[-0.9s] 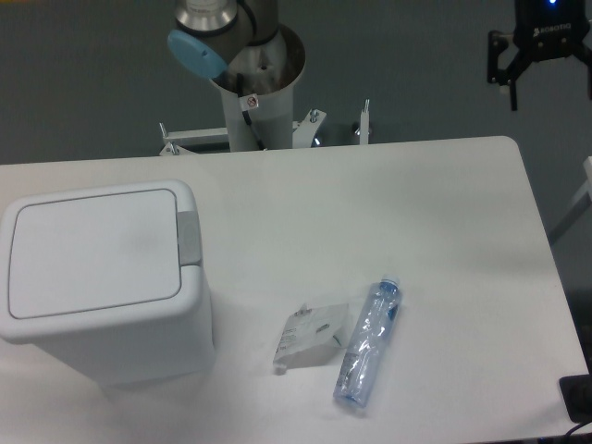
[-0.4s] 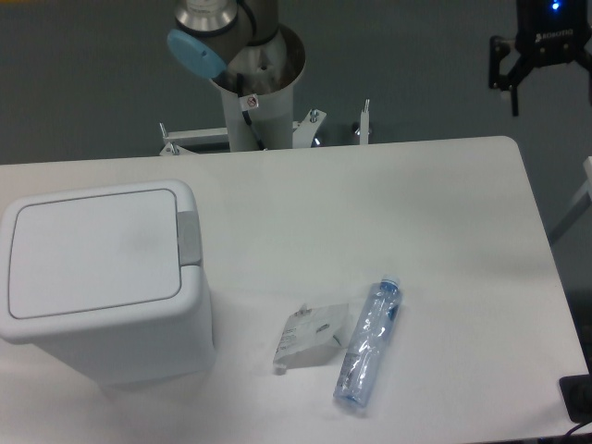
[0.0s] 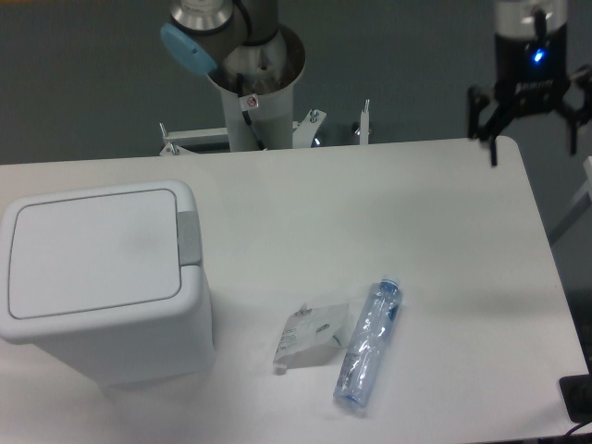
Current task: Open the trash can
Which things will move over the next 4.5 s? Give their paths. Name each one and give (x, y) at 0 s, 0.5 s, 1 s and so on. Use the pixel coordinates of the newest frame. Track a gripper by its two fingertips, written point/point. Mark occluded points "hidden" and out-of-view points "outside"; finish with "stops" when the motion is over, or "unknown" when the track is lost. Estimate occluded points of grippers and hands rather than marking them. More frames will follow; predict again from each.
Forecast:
white trash can lid: (94, 253) (94, 253) (94, 253) (94, 253) (94, 253) (94, 253) (94, 253) (94, 253) (87, 250) (26, 225)
gripper: (574, 143)/(502, 156) (440, 230)/(373, 246) (315, 245)/(247, 248) (294, 244)/(229, 246) (274, 235)/(210, 235) (268, 244)/(203, 244) (259, 248)/(194, 247) (259, 249)/(194, 249) stops

